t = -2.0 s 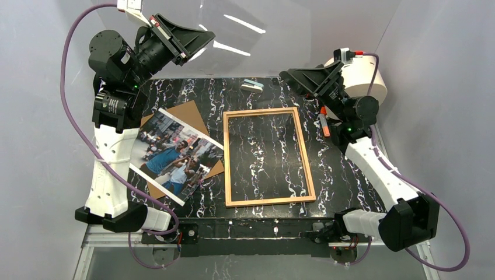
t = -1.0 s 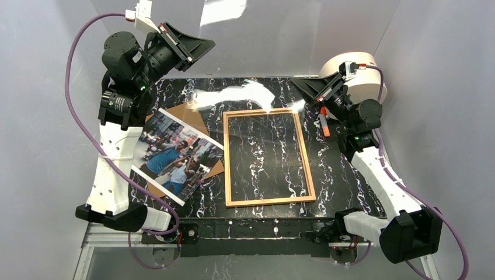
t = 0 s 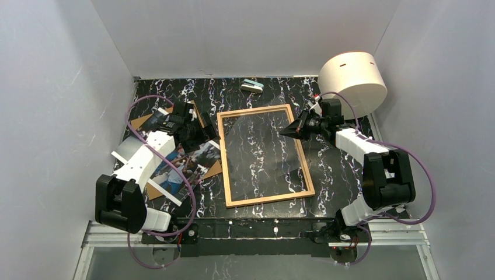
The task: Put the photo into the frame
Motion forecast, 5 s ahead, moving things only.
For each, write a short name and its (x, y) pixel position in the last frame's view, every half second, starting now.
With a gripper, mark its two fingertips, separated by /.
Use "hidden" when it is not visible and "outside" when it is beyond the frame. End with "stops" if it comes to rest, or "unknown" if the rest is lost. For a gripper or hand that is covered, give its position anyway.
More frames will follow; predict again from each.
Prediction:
clear plastic sheet: (258, 150) (259, 151) (258, 149) (258, 144) (256, 140) (253, 137) (251, 135) (249, 133) (244, 132) (239, 131) (237, 131)
robot's left gripper: (200, 147)/(220, 137) (208, 151)/(222, 144) (216, 145)/(222, 142) (220, 142)/(222, 141) (217, 140)/(222, 138) (208, 131)/(214, 129) (213, 139)/(218, 137) (217, 141)/(221, 139) (221, 139)/(222, 139) stops
robot's right gripper: (280, 132)/(280, 132) (278, 136)/(284, 142) (279, 139)/(280, 140) (279, 132)/(279, 132) (277, 129)/(277, 129) (267, 126)/(267, 126) (264, 121)/(264, 121) (263, 118)/(263, 118) (253, 117)/(253, 117) (241, 118)/(241, 118) (241, 118)/(241, 118)

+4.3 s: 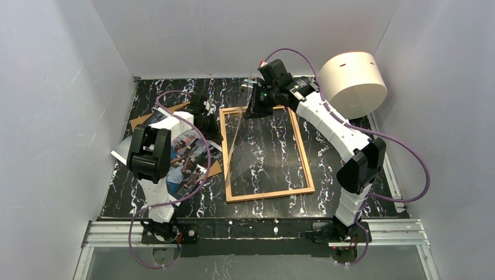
clear plastic sheet: (241, 131) (237, 131) (237, 131) (237, 131) (237, 131) (242, 134) (256, 141) (259, 144) (261, 146) stops
robot's right gripper: (244, 117)/(244, 117) (239, 117)/(239, 117) (244, 119)/(244, 119) (243, 115)/(243, 115) (241, 120)/(241, 120) (242, 115)/(242, 115) (274, 127)/(274, 127) (279, 136)/(280, 137) (280, 139)/(280, 139) stops

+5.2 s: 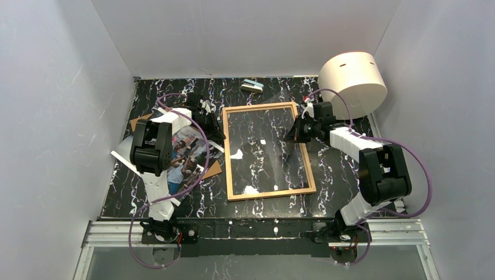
clear plastic sheet: (264, 149) (264, 149) (263, 149) (261, 146) (260, 142) (259, 139) (257, 137) (254, 136) stops
robot's right gripper: (284, 139)/(284, 139) (284, 139)/(284, 139) (276, 141)/(282, 143) (277, 140)/(277, 140) (274, 134)/(274, 134) (272, 125)/(272, 125) (270, 125)/(270, 125) (266, 125)/(266, 125) stops

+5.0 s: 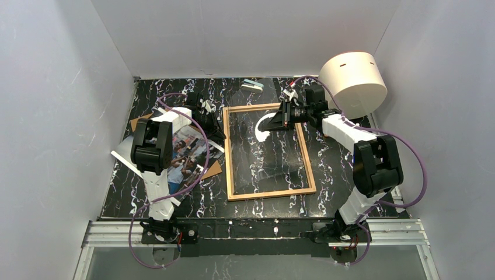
clear plastic sheet: (252, 136) (255, 137) (257, 138) (259, 140) (260, 140) (260, 140) (261, 141) (262, 142) (262, 143) (263, 145) (264, 148)
robot's right gripper: (264, 128)/(264, 128) (268, 128)/(268, 128) (270, 131)/(270, 131) (272, 134)/(272, 134) (273, 134)/(273, 134) (272, 134)/(275, 135) (272, 134)/(275, 135) (274, 137)/(278, 139) (277, 138)/(280, 139) (277, 141)/(280, 142) (279, 142)/(283, 143)

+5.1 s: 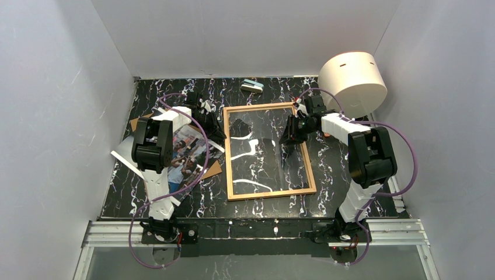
robot's left gripper: (223, 139)/(226, 138) (223, 139)/(226, 138) (223, 139)/(226, 138) (223, 141)/(228, 137) (220, 146)/(228, 142) (219, 148)/(225, 145) (216, 152)/(221, 149) (219, 151)/(221, 150) stops
robot's right gripper: (279, 143)/(283, 144) (277, 142)/(281, 144) (273, 141)/(281, 146) (274, 152)/(281, 158) (275, 155)/(281, 163) (276, 154)/(277, 155) (275, 149)/(275, 150) (274, 147)/(274, 148) (274, 149)/(274, 150) (272, 149)/(272, 149) (273, 157)/(276, 160)

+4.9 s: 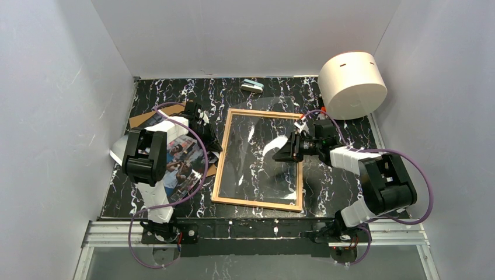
robot's right gripper: (272, 157)/(274, 159) (275, 159)/(277, 161) (277, 164)/(279, 165) (278, 166)/(279, 166) (278, 167)/(279, 168) stops

